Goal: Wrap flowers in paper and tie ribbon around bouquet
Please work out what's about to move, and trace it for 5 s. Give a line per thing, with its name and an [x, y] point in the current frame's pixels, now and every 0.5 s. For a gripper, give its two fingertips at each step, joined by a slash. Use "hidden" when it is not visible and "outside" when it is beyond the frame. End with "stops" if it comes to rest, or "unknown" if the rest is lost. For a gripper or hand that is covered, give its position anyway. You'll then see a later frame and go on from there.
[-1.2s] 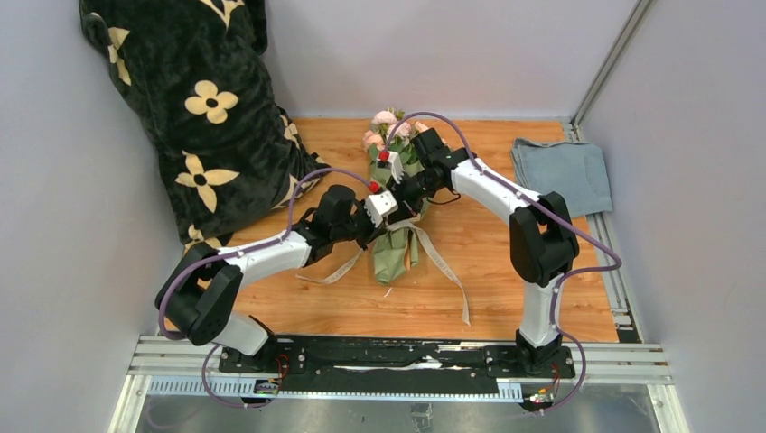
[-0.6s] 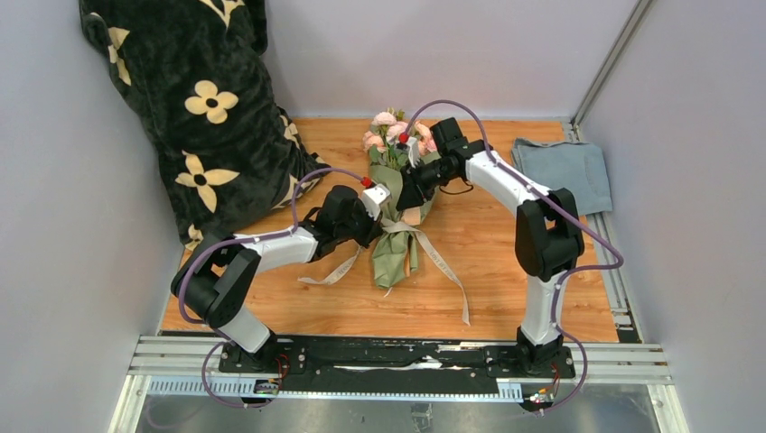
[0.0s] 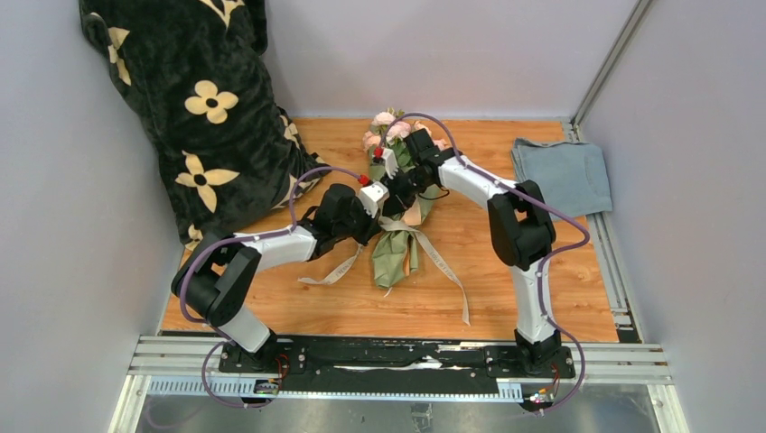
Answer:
robot's left gripper: [382, 229]/[382, 229] [381, 230]/[381, 230] [382, 230]/[382, 230] [385, 229]/[385, 229] [377, 218]/[385, 232] [374, 193]/[368, 217] [387, 191]/[379, 208] [384, 205]/[379, 212] [370, 209]/[370, 209] [365, 218]/[365, 218] [363, 221]/[363, 221]
robot's right gripper: [383, 215]/[384, 214] [380, 229]/[381, 227] [382, 233]/[383, 230] [382, 234]/[384, 231] [387, 232]/[387, 232] [387, 229]/[387, 229] [387, 230]/[387, 230] [387, 230]/[387, 230] [399, 222]/[399, 222] [409, 217]/[409, 217] [407, 218]/[408, 217]

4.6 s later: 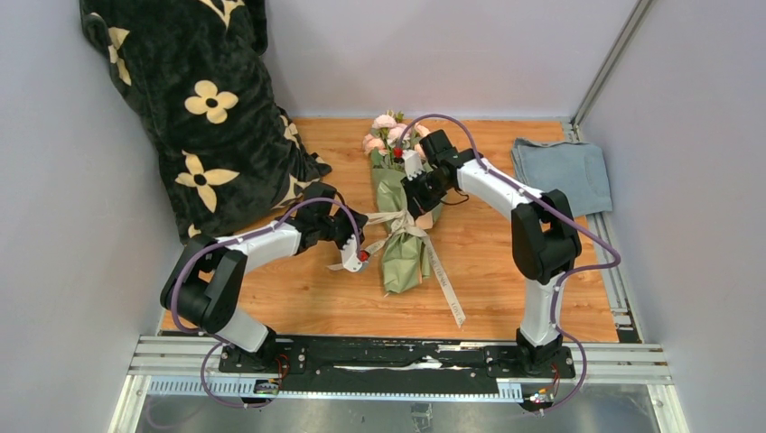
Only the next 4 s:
beige ribbon: [406, 243] [407, 243] [409, 239] [408, 237] [407, 241] [404, 242] [390, 243] [393, 243] [410, 240]
robot's left gripper: [365, 219]/[365, 219] [363, 221]/[363, 221] [362, 224]/[362, 224] [351, 236]/[351, 236] [345, 233]/[345, 233] [342, 237]/[342, 237] [340, 237]/[326, 259] [360, 275]/[359, 278] [384, 250]/[382, 269]
robot's right gripper: [410, 217]/[410, 217] [408, 218]/[408, 218] [429, 206]/[429, 206] [463, 234]/[463, 234] [469, 242]/[469, 242] [473, 241]/[473, 241] [481, 234]/[496, 234] [483, 209]/[507, 205] [483, 215]/[509, 211]

